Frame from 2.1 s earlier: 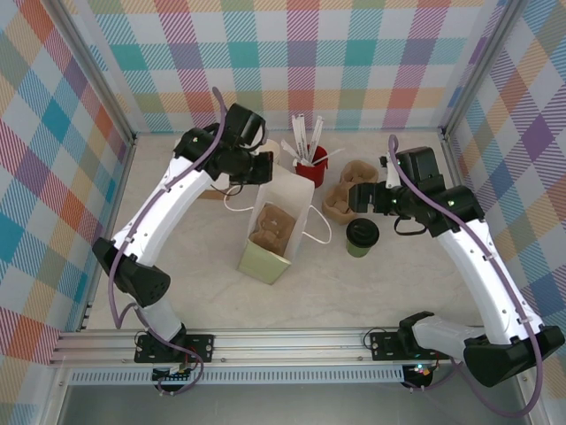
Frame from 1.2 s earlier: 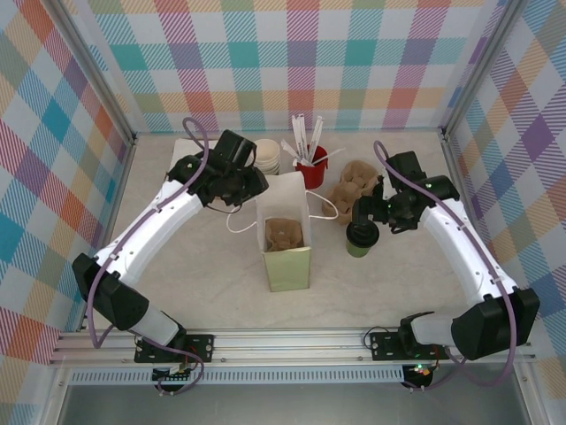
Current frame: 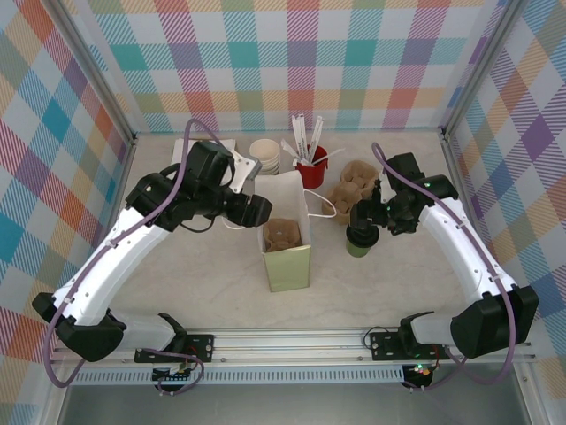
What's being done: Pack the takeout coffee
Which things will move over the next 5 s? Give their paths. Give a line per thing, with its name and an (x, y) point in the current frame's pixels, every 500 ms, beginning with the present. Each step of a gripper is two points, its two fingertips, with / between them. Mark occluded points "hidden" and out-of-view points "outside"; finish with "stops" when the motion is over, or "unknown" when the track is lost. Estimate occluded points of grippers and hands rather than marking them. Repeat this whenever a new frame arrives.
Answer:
robot's right gripper: (356, 223)/(389, 225) (356, 225)/(388, 228) (356, 226)/(388, 228) (356, 227)/(389, 230) (350, 235)/(383, 235) (349, 238)/(382, 236) (347, 236)/(379, 234) (345, 237)/(377, 234) stops

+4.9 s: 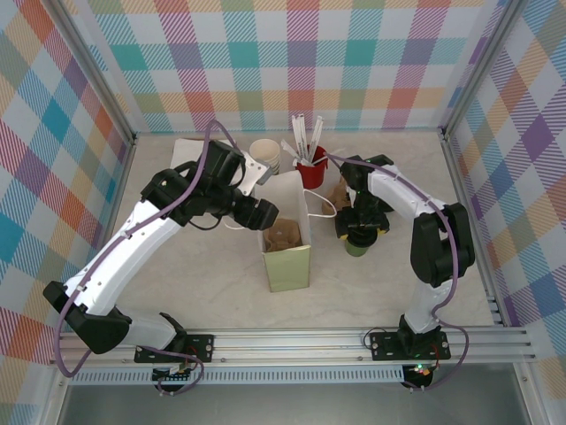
paper bag with handles: (285, 232) (285, 232) (285, 232) (285, 231) (287, 230) (293, 233) (297, 240) stops
brown pulp cup carrier: (285, 243) (285, 243) (285, 243) (285, 243) (286, 243) (291, 245) (294, 251) (294, 253) (294, 253) (294, 253) hidden
green coffee cup with black lid: (360, 237) (369, 236) (367, 228) (366, 221) (357, 205) (326, 204) (305, 216) (298, 225) (295, 231) (300, 233) (305, 239)
robot's left gripper: (253, 202)/(274, 215) (241, 170)/(266, 182) (262, 159)/(281, 177) (276, 174)/(281, 181) (282, 177)/(283, 178) (284, 179)/(284, 179) (283, 185)/(284, 185) stops
robot's right gripper: (346, 238)/(373, 234) (354, 235)/(382, 233) (357, 234)/(386, 233) (358, 230)/(388, 228) (347, 202)/(376, 199) (314, 201)/(342, 196) (288, 219)/(317, 211) (287, 221)/(316, 212) (281, 231)/(310, 222) (287, 231)/(316, 221) (289, 237)/(317, 225)

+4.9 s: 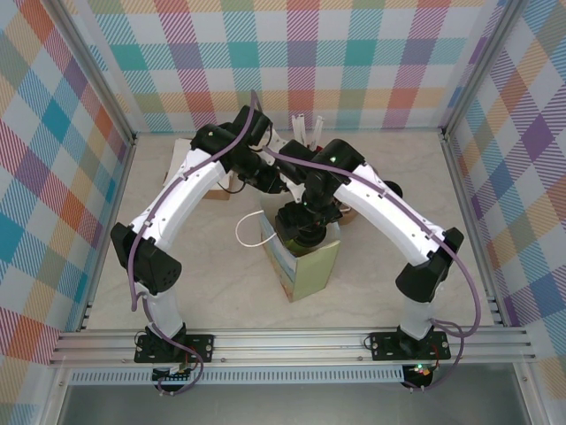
robot's left gripper: (281, 188)/(282, 188) (271, 189)/(280, 193) (259, 191)/(271, 197) (257, 193)/(269, 198) (255, 192)/(267, 197) (254, 192)/(266, 197) stops
robot's right gripper: (289, 235)/(318, 224) (290, 242)/(318, 230) (293, 247)/(320, 234) (297, 254)/(323, 240) (301, 259)/(326, 245) (299, 263)/(324, 249) (299, 265)/(323, 251) (298, 269)/(322, 255) stops

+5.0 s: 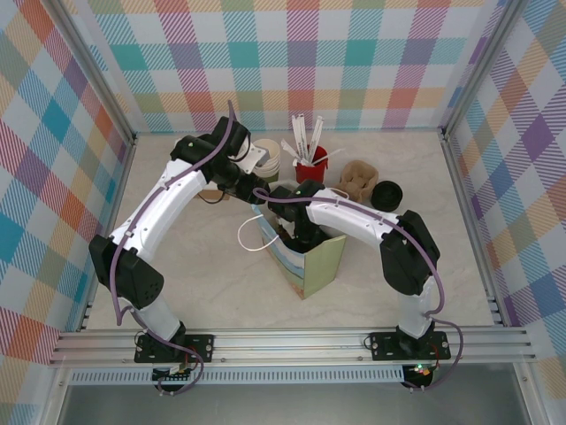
robot's right gripper: (295, 270)/(318, 256) (295, 270)/(318, 257) (295, 270)/(318, 256) (295, 270)/(318, 256) (295, 270)/(318, 256) (292, 266)/(319, 250) (290, 259)/(318, 242) (288, 249)/(317, 232) (288, 240)/(318, 223) (289, 234)/(320, 216) (292, 228)/(324, 210)

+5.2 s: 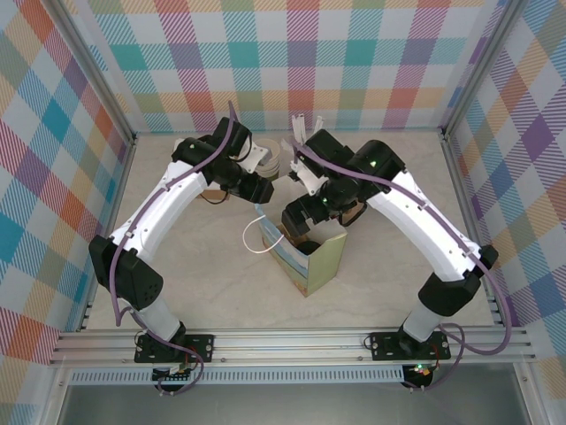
white wrapped straw: hidden (323, 158) (323, 158) (323, 158) (323, 158) (323, 158) (323, 158) (323, 158) (323, 158) (324, 154) (326, 147)
robot's left gripper: (253, 190)/(267, 196) (253, 190)/(268, 196) (252, 186)/(270, 193) (240, 174)/(265, 182) (204, 186)/(235, 188) (185, 203)/(217, 201) (181, 204)/(215, 201) stops
robot's right gripper: (293, 226)/(325, 208) (310, 209)/(342, 195) (336, 195)/(370, 189) (349, 184)/(380, 186) (344, 166)/(372, 173) (335, 163)/(360, 173) (332, 150)/(350, 158) (332, 149)/(342, 154) (335, 149)/(337, 150) (339, 143)/(340, 143) (343, 132)/(345, 132)

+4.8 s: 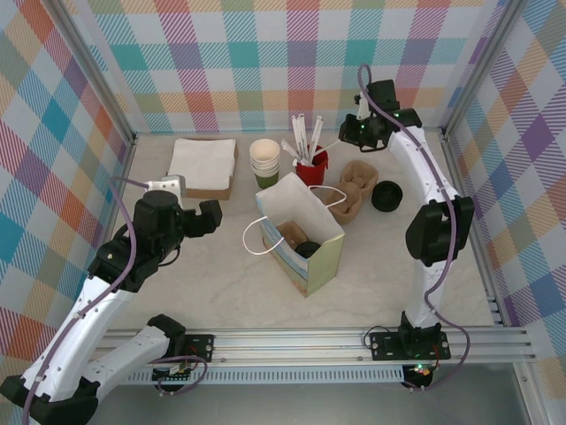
white wrapped straw: (325, 149) (327, 145) (332, 139) (337, 138) (336, 153) (334, 172) (325, 189) (310, 203) (299, 211) (291, 215) (285, 219)
robot's right gripper: (342, 135)/(343, 136) (344, 131)/(346, 131) (355, 124)/(357, 124) (364, 126)/(367, 125) (364, 144)/(366, 143) (366, 163)/(368, 162) (363, 178)/(364, 178) (339, 188)/(341, 187) (319, 197)/(320, 195) (303, 201)/(305, 199) (290, 203)/(292, 201)

